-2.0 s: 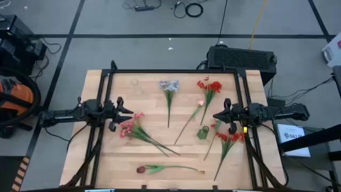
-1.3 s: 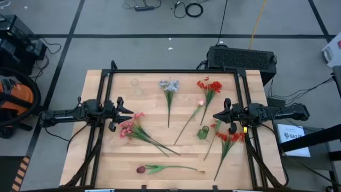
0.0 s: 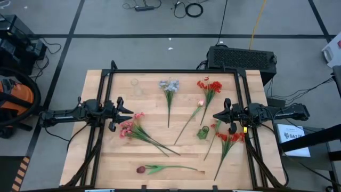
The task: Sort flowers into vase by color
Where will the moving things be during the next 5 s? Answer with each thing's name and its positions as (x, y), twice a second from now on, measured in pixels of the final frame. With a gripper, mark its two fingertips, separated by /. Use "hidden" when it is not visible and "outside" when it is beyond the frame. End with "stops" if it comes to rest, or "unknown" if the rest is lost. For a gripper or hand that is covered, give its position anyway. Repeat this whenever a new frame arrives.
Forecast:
robot's left gripper: (134, 114)/(132, 118) (134, 114)/(132, 118) (134, 114)/(132, 118) (132, 105)/(131, 109) (133, 102)/(133, 105) (137, 105)/(138, 108) (147, 105)/(150, 109) (174, 110)/(177, 114) (183, 115)/(186, 119) (194, 113)/(196, 116) (195, 109)/(197, 113)

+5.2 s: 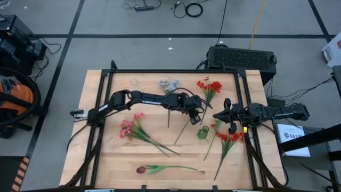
pink tulip: (192, 117) (191, 117) (188, 113) (191, 93) (191, 93) (192, 99) (202, 106) (206, 111) (209, 116) (212, 120) (212, 121)
robot's left gripper: (196, 109)/(197, 112) (194, 110)/(196, 114) (193, 111)/(194, 111) (196, 86)/(196, 86) (184, 79)/(184, 79) (192, 100)/(192, 100) (204, 109)/(204, 109) (209, 112)/(209, 112) (210, 117)/(210, 117) (213, 120)/(212, 121) (212, 122)/(212, 123)

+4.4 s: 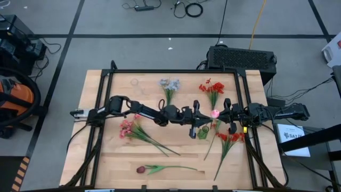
pink tulip: (212, 119) (212, 121) (213, 122) (217, 124) (221, 121) (221, 121) (221, 121) (221, 121) (221, 122) stops
robot's left gripper: (212, 120)/(212, 121) (212, 121)/(212, 123) (213, 127)/(212, 128) (215, 119)/(212, 125) (203, 96)/(202, 103) (191, 93)/(192, 99) (171, 102)/(176, 106) (151, 113)/(156, 117) (147, 114)/(153, 118) (137, 108)/(142, 113) (141, 108)/(146, 113)
robot's right gripper: (213, 116)/(213, 116) (213, 116)/(213, 116) (213, 116)/(213, 116) (213, 116)/(213, 116) (213, 116)/(213, 116) (213, 116)/(213, 116) (213, 116)/(213, 116) (218, 100)/(218, 100) (218, 91)/(218, 91) (225, 81)/(225, 81) (226, 88)/(226, 88)

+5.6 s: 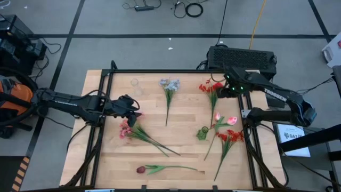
red flower bunch: (213, 95) (213, 95) (213, 95) (211, 95) (207, 94) (199, 81) (181, 66) (152, 64) (128, 59) (128, 56) (128, 64)
robot's left gripper: (138, 109)/(141, 114) (142, 106)/(145, 111) (143, 105)/(146, 109) (143, 103)/(146, 108) (143, 102)/(146, 107) (143, 97)/(147, 102) (143, 99)/(146, 103) (131, 104)/(133, 108) (125, 107)/(128, 112) stops
robot's right gripper: (225, 97)/(225, 97) (220, 95)/(220, 95) (219, 96)/(221, 96) (212, 99)/(219, 98) (207, 101)/(210, 100) (201, 84)/(201, 84) (183, 71)/(184, 71) (152, 70)/(152, 70) (131, 62)/(131, 62) (131, 61)/(131, 61) (130, 69)/(130, 69)

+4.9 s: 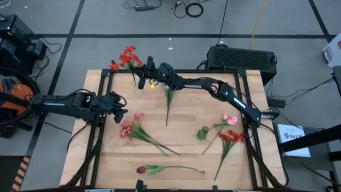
red flower bunch: (128, 62) (127, 71) stops
robot's left gripper: (125, 106)/(128, 111) (125, 105)/(128, 110) (124, 106)/(127, 110) (124, 106)/(127, 110) (127, 105)/(130, 109) (135, 108)/(138, 112) (149, 116)/(154, 117) (146, 136)/(153, 134) (147, 140)/(153, 137) (150, 139)/(156, 136) (152, 141)/(158, 137)
robot's right gripper: (130, 67)/(130, 67) (131, 75)/(132, 74) (132, 78)/(135, 73) (149, 77)/(153, 71) (174, 93)/(177, 88) (196, 97)/(200, 94) (219, 99)/(223, 96) (221, 99)/(224, 95) stops

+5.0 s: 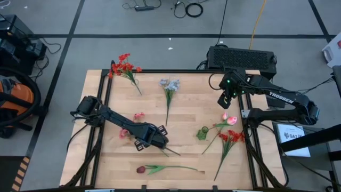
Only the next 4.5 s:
pink flower bunch: (140, 133) (141, 131) (147, 126) (155, 121) (163, 122) (163, 122) (163, 122) (162, 122) (161, 121) (160, 120)
robot's left gripper: (152, 141)/(158, 137) (152, 139)/(158, 136) (153, 136)/(153, 136) (161, 127)/(161, 126) (167, 122)/(167, 122) (165, 125)/(169, 125) (163, 128)/(169, 129) (161, 132)/(166, 132) (162, 134)/(165, 134) (162, 125)/(162, 125)

